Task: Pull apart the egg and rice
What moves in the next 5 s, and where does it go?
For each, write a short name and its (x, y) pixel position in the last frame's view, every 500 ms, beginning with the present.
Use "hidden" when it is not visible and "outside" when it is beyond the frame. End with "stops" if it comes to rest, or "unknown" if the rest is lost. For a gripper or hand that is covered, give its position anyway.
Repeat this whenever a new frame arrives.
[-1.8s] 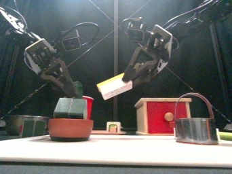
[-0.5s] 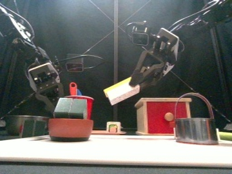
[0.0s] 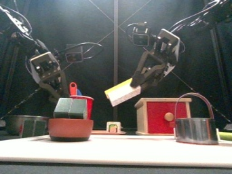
yellow toy egg slice: (119, 87) (119, 88) (118, 85) (117, 85) (117, 85) (118, 85) (117, 84) (116, 78) (116, 74) (116, 73) (116, 72)
white toy rice block: (124, 93) (125, 94) (123, 92) (123, 91) (123, 91) (123, 91) (123, 90) (121, 85) (121, 81) (122, 80) (122, 79)
robot's left gripper: (66, 104) (79, 78) (98, 75) (108, 82) (109, 81) (109, 81) (107, 81) (104, 77) (102, 75) (101, 75) (99, 74)
robot's right gripper: (138, 82) (139, 84) (138, 81) (137, 81) (137, 81) (137, 81) (137, 77) (138, 75) (139, 72) (140, 71) (141, 70)

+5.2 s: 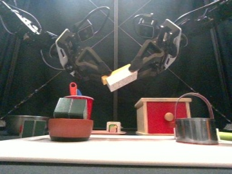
yellow toy egg slice: (116, 73) (124, 81) (125, 82) (124, 87) (124, 89) (124, 90) (123, 89) (119, 84) (119, 80) (118, 77) (117, 76)
white toy rice block: (122, 79) (131, 86) (131, 88) (130, 93) (130, 94) (131, 95) (130, 93) (126, 90) (124, 87) (123, 86) (121, 85)
robot's left gripper: (99, 75) (95, 79) (99, 77) (118, 76) (122, 78) (124, 80) (122, 77) (119, 73) (119, 70) (119, 67) (119, 66)
robot's right gripper: (141, 70) (144, 71) (145, 72) (144, 79) stops

